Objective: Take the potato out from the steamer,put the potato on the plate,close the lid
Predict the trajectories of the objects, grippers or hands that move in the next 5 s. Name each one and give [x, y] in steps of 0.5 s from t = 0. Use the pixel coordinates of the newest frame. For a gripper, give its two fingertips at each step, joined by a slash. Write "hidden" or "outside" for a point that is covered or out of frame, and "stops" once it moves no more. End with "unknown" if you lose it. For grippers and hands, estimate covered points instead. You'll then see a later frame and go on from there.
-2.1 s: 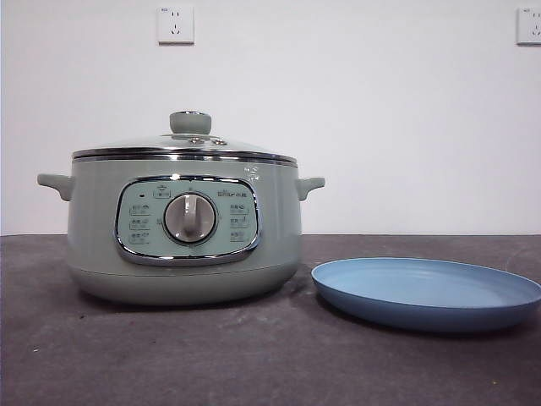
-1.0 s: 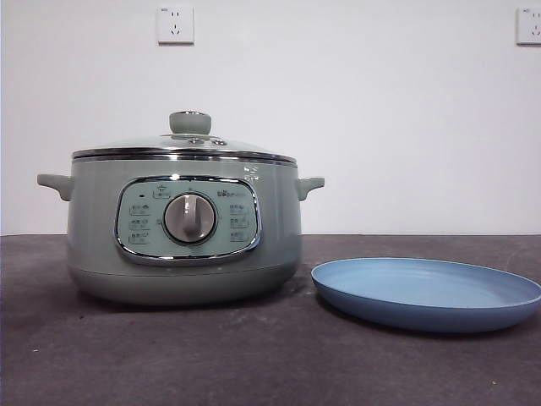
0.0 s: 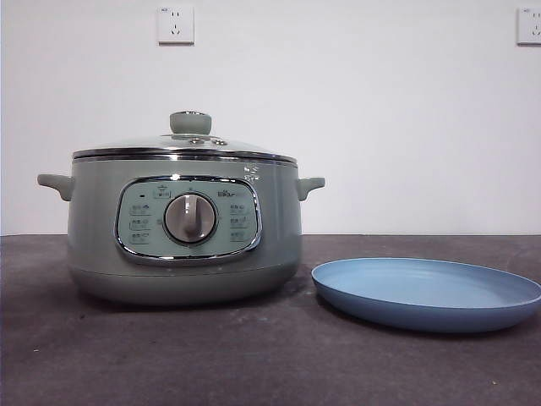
glass steamer lid with knob: [185, 143] [185, 143] [185, 143] [185, 143] [185, 143] [185, 143] [182, 134] [173, 103] [103, 5] hidden hidden
left gripper: outside outside outside [100, 38]/[137, 9] [157, 100]/[205, 76] [172, 135]/[215, 126] [176, 120]/[207, 116] [164, 83]/[196, 80] outside outside outside
right gripper: outside outside outside outside outside outside outside [499, 0]/[522, 5] [323, 3]/[374, 48] [201, 53]/[266, 102] [152, 182]/[223, 192]

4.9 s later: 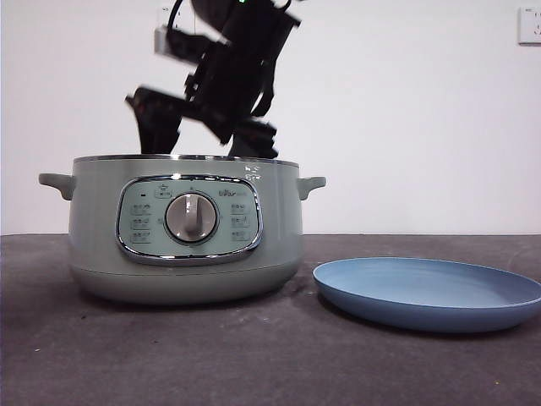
glass steamer lid with knob: hidden hidden hidden hidden [100, 1] [120, 12] [150, 51] [176, 109] [191, 137] [187, 138] [180, 141]
orange-brown potato: hidden hidden [243, 29] [419, 77] [433, 210] [434, 270] stops
left gripper: outside outside outside outside outside outside outside [181, 117]/[214, 113] [184, 121]/[217, 118] [181, 123]/[213, 120] [173, 127]/[205, 125]
right gripper: [150, 178]/[223, 188] [164, 211]/[222, 218] [209, 29]/[267, 34] [382, 73]/[446, 58] [394, 203]/[459, 195] [395, 262]/[460, 258] [399, 220]/[468, 226] [410, 132]/[488, 156] [435, 50]/[516, 88] [444, 43]/[525, 82] [443, 42]/[524, 80]

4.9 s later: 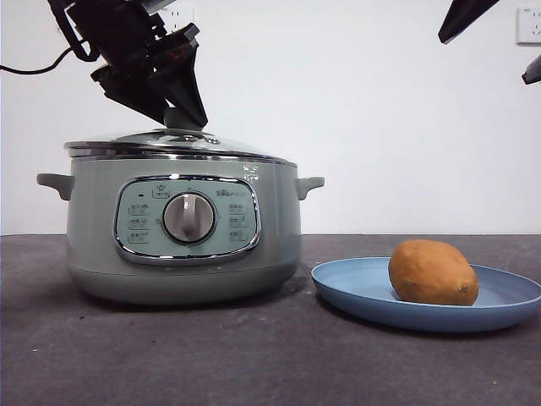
left gripper: [172, 126]/[204, 124] [178, 128]/[210, 126] [178, 116]/[219, 107] [128, 64]/[174, 53] [57, 3]/[97, 0] outside outside outside outside outside outside
right gripper: [443, 42]/[524, 80] [443, 42]/[524, 80] [443, 43]/[525, 81] [443, 42]/[520, 94] [455, 54]/[500, 99] [474, 71]/[483, 79] stops

